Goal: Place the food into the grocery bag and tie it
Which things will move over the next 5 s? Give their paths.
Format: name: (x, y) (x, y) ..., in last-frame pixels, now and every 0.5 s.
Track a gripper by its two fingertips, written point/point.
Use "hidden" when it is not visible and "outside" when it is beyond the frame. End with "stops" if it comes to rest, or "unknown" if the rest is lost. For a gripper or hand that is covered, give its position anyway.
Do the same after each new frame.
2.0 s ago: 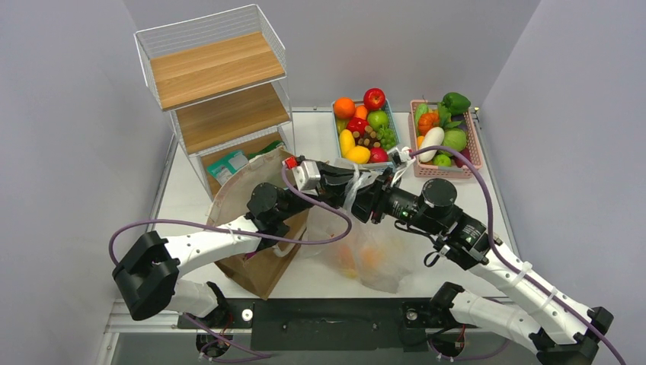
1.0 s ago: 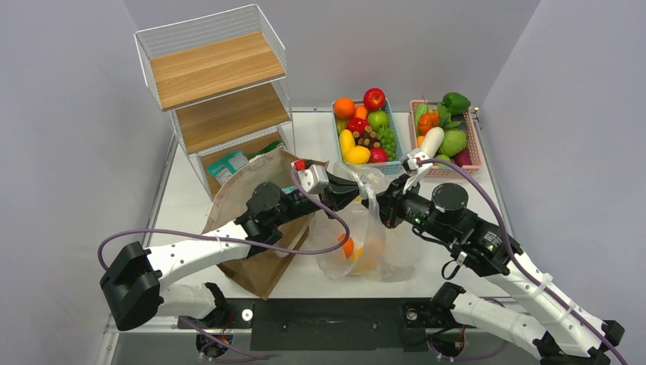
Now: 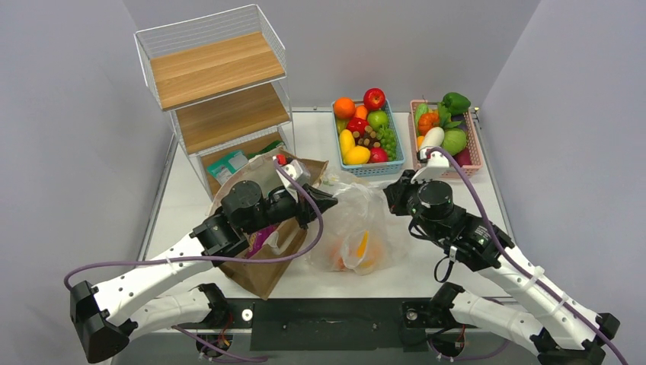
translucent plastic bag with fruit: (357, 227) (366, 224) (376, 221) (383, 219) (383, 219) (382, 219) (381, 219) (378, 219) stops
robot's left gripper: (336, 197)/(337, 199) (318, 198)/(319, 199) (304, 194)/(312, 200) (336, 163)/(351, 184) (358, 160)/(366, 182) (368, 155)/(374, 174) (374, 163)/(375, 165) (363, 176)/(364, 178) (348, 183)/(349, 185) (324, 192)/(325, 193) (312, 202)/(313, 202)
robot's right gripper: (386, 186)/(388, 186) (405, 188)/(407, 189) (425, 197)/(428, 198) (414, 195)/(417, 196) (410, 196)/(412, 196) (408, 196)/(411, 196) (409, 196)/(411, 196) (417, 191)/(419, 191) (417, 191)/(420, 191) (408, 195)/(410, 195) (400, 201)/(402, 201)

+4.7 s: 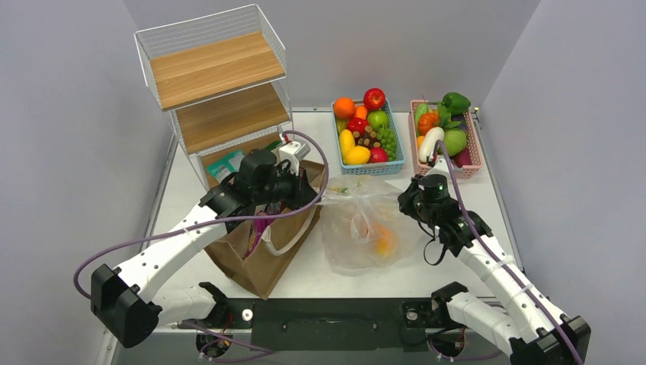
translucent plastic bag with fruit: (368, 224) (378, 221) (387, 217) (387, 217) (387, 217) (387, 217) (386, 217) (386, 217) (380, 211) (383, 215) (385, 217)
robot's left gripper: (317, 197)/(319, 197) (309, 199)/(311, 200) (321, 151)/(325, 153) (346, 171)/(360, 187) (354, 184)/(361, 196) (355, 185)/(361, 195) (356, 182)/(361, 189) (359, 186)/(360, 188) (345, 184)/(346, 186) (324, 209)/(326, 210) (325, 182)/(336, 191)
robot's right gripper: (402, 198)/(404, 198) (413, 200)/(415, 201) (427, 163)/(429, 164) (419, 179)/(421, 180) (418, 180)/(421, 180) (417, 182)/(420, 183) (417, 183)/(419, 184) (417, 183)/(419, 184) (422, 186)/(424, 186) (425, 205)/(427, 205) (429, 194)/(431, 195)

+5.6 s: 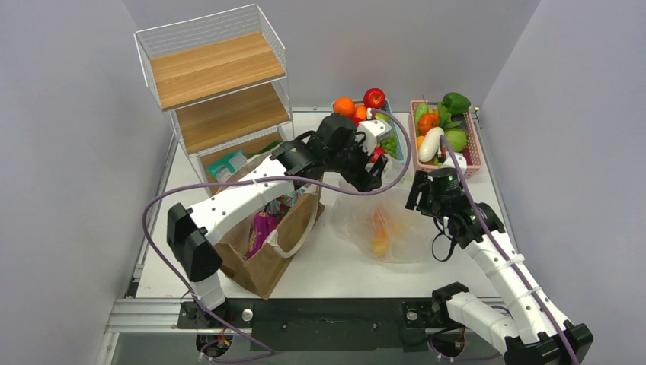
translucent plastic bag with fruit: (385, 217) (385, 217) (385, 217) (385, 217) (385, 217) (381, 195) (374, 157) (332, 129) (277, 137) (261, 165) (265, 174)
robot's left gripper: (364, 166)/(381, 184) (375, 158)/(392, 180) (376, 167)/(392, 187) (379, 172)/(394, 192) (384, 192)/(386, 193) (378, 180)/(379, 181) (357, 135)/(360, 136) (303, 108)/(307, 109) (240, 119)/(243, 120) (247, 161)/(251, 162) (277, 186)/(280, 187)
robot's right gripper: (411, 198)/(435, 203) (412, 200)/(442, 207) (418, 201)/(450, 208) (419, 200)/(450, 208) (419, 201)/(451, 209) (424, 198)/(456, 207) (426, 195)/(458, 205) (425, 191)/(457, 202) (421, 190)/(452, 200) (417, 189)/(448, 199) (414, 190)/(445, 200)

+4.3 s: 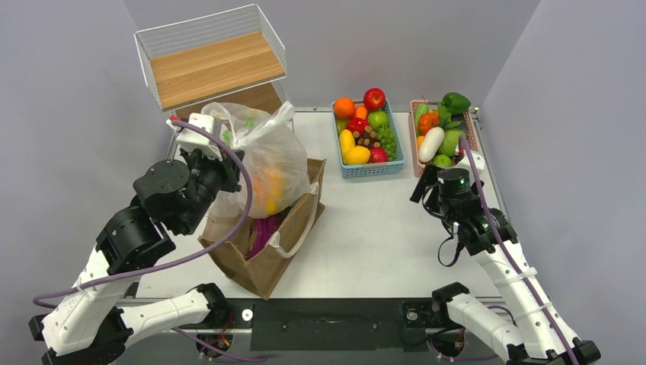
translucent plastic bag with fruit: (259, 162) (264, 171) (268, 180) (272, 187) (280, 200) (285, 208) (281, 207) stops
robot's left gripper: (240, 149)/(243, 150) (267, 177)/(270, 178) (274, 189)/(277, 188) (268, 192)/(270, 192) (277, 215)/(279, 214) (287, 227)/(289, 227) (267, 224)/(287, 220) (242, 177)/(269, 174) (211, 175)/(240, 171) (220, 197)/(224, 196) (230, 199)/(232, 198)
robot's right gripper: (418, 189)/(449, 199) (415, 189)/(445, 199) (414, 192)/(444, 202) (412, 193)/(442, 203) (407, 193)/(437, 202) (394, 194)/(423, 201) (367, 200)/(395, 200) (332, 203)/(360, 200) (321, 211)/(342, 208) (325, 209)/(328, 208) (321, 203)/(323, 202)

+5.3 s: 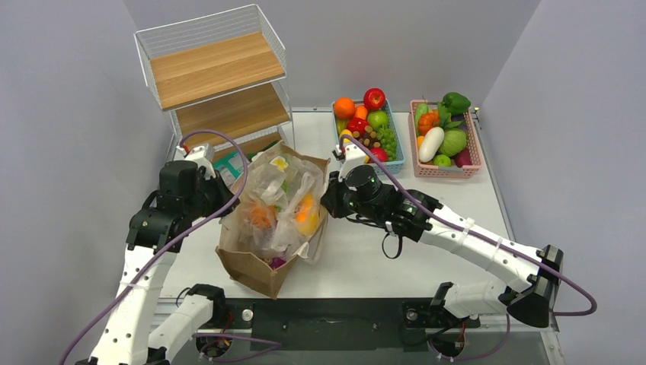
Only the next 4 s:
translucent plastic bag with fruit: (278, 206) (292, 209) (305, 212) (308, 209) (302, 202) (306, 201) stops
brown grocery bag: (273, 219) (288, 223) (303, 226) (307, 223) (304, 212) (306, 217) stops
robot's left gripper: (236, 200)/(239, 199) (258, 199)/(260, 198) (292, 215)/(293, 215) (296, 209)/(298, 209) (285, 206)/(287, 205) (271, 201)/(288, 198) (238, 171)/(261, 170) (205, 170)/(236, 169) (202, 188)/(235, 186)
robot's right gripper: (322, 200)/(324, 199) (323, 196)/(326, 195) (316, 196)/(318, 195) (320, 192)/(322, 191) (317, 186)/(319, 186) (306, 187)/(332, 179) (318, 167)/(350, 157) (359, 162)/(395, 156) (368, 172)/(404, 169)

